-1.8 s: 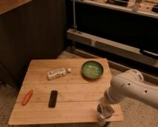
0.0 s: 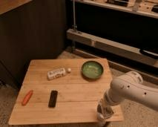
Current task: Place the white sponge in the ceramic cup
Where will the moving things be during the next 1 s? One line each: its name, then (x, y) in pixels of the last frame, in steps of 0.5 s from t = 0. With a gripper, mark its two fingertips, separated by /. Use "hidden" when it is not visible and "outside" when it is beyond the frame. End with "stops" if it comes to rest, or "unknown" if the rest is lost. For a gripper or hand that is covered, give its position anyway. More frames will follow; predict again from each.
robot's right gripper: (103, 104)/(108, 101) (101, 104)/(108, 101) (98, 105)/(110, 99)

